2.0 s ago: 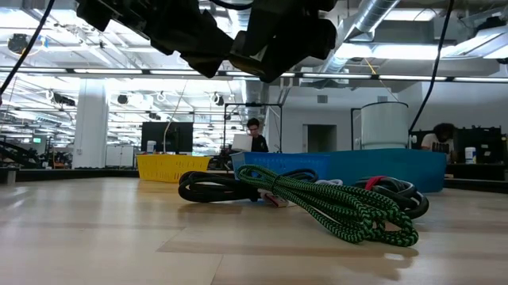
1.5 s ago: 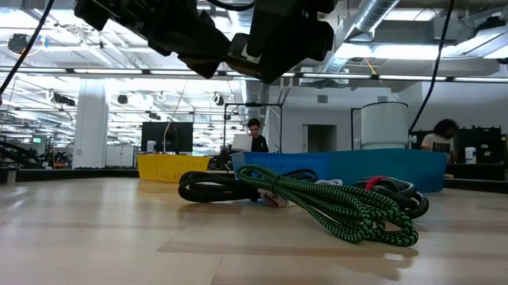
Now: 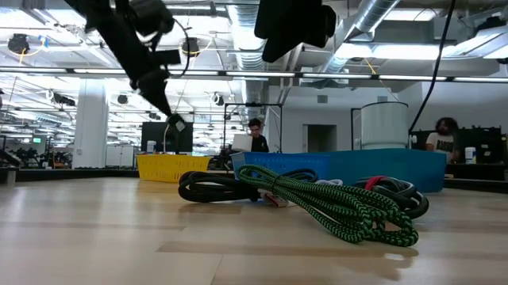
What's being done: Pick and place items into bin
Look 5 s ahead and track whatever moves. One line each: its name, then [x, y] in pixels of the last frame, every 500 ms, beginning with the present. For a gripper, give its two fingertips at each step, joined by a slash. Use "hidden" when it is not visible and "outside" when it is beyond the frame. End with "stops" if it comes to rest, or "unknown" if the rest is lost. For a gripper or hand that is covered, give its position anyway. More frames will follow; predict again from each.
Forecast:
small black charger: [176, 123] [165, 147] hidden hidden hidden hidden hidden hidden hidden hidden hidden
green braided cable: [333, 205] [333, 205] [333, 205] [333, 205] [333, 205] [333, 205] [333, 205] [333, 205] [333, 205] [342, 203] [340, 187]
robot's left gripper: [171, 114]/[171, 114] [158, 152]/[158, 152] [162, 154]/[164, 156] [168, 99]/[173, 100] outside outside outside outside outside outside [114, 3]/outside
robot's right gripper: [261, 38]/[267, 59] [261, 38]/[267, 59] [262, 38]/[267, 58] [284, 52]/[287, 66] [272, 56]/[280, 65] [263, 52]/[270, 62] [257, 108]/[271, 118] [261, 128]/[279, 139] [267, 129]/[299, 148] [280, 207]/[311, 209] [308, 213]/[312, 213]

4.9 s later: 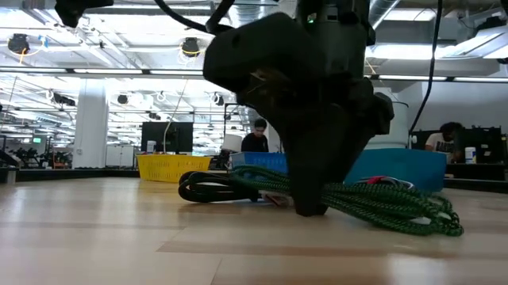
green braided cable: [349, 200] [284, 97] [264, 83] [262, 94] [261, 99] [266, 77] [276, 60] [276, 107] [256, 137] [245, 156] [245, 156]
robot's left gripper: [114, 3]/outside [114, 4]/outside [107, 23]/[106, 11] stops
robot's right gripper: [304, 216]/[315, 216] [257, 106]/[259, 107] [248, 86]/[249, 86] [257, 110]/[258, 110] [255, 111]/[256, 111] [256, 104]/[257, 104] [269, 58]/[269, 58] [266, 114]/[267, 114] [263, 135]/[266, 135] [283, 124]/[289, 126] [343, 102]/[361, 111]

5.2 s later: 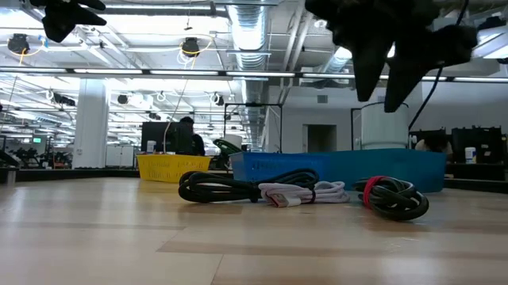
black cable with red strap: [391, 197] [391, 197] [381, 193] [377, 176] [338, 122] [294, 102] [281, 112] [281, 113] [282, 142] [284, 157] [287, 162]
robot's left gripper: [106, 23]/[106, 11] [105, 25]/[105, 13] [103, 29]/[103, 17] [100, 33]/[100, 22] stops
robot's right gripper: [362, 103]/[385, 113] [368, 174]/[401, 182] [357, 191]/[387, 195] [382, 193]/[389, 194] [323, 109]/[326, 109] [295, 107]/[298, 107] [275, 115]/[278, 115] [274, 120]/[280, 120] [279, 138]/[285, 138] [273, 138]/[289, 138] [265, 100]/[276, 99]

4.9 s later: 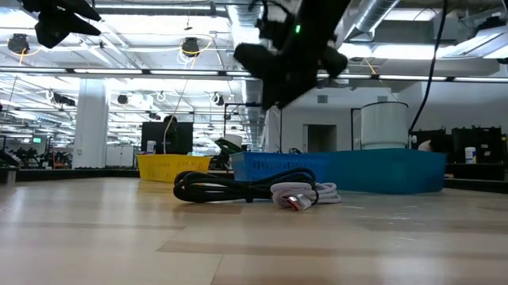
robot's left gripper: [100, 34]/[101, 22] [105, 29]/[106, 17] [111, 27]/[113, 16] [143, 46]/[142, 31] [165, 64]/[166, 49] [216, 85]/[219, 66] [225, 138]/[230, 131] [234, 154]/[237, 150] [235, 155]/[237, 151] [234, 176]/[238, 175] [229, 198]/[232, 199]
robot's right gripper: [265, 109]/[278, 108] [348, 93]/[347, 90] [393, 81]/[388, 77] [420, 69]/[413, 66] [467, 53]/[450, 50] outside/[482, 38] outside outside outside outside outside

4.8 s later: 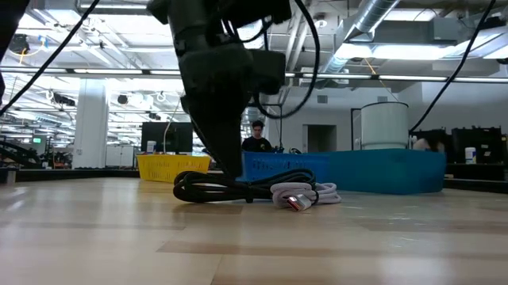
long black cable bundle: [242, 186] [241, 186] [240, 185] [240, 185] [240, 185] [240, 185] [239, 185] [240, 154] [246, 122] [266, 122] [273, 140]
robot's left gripper: [234, 179]/[238, 178] [234, 197]/[237, 200] [245, 169]/[245, 170] [259, 119]/[259, 119] [257, 145]/[257, 148] [237, 189]/[234, 199] [238, 197]/[238, 199] [228, 171]/[228, 173] [239, 117]/[239, 119] [254, 126]/[254, 127] [263, 125]/[263, 128]

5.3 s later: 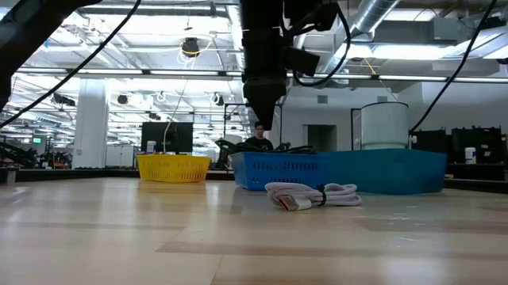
white USB cable: [313, 196] [313, 196] [313, 196] [313, 196] [313, 196] [313, 196] [313, 196] [314, 195] [320, 189] [326, 184] [271, 122]
robot's left gripper: [266, 123]/[266, 128] [248, 112]/[249, 118] [286, 36]/[290, 35] outside outside [146, 23]/[141, 10] [137, 53]/[133, 43] [132, 65]/[128, 54] [131, 74]/[128, 63] [131, 79]/[128, 69] [128, 86]/[124, 75]
robot's right gripper: outside outside outside [449, 67]/[425, 59] [415, 123]/[389, 117] [354, 129]/[330, 128] [342, 145]/[310, 142] [334, 156]/[308, 155] [341, 220]/[315, 218] [318, 197]/[315, 197] [264, 126]/[264, 126]

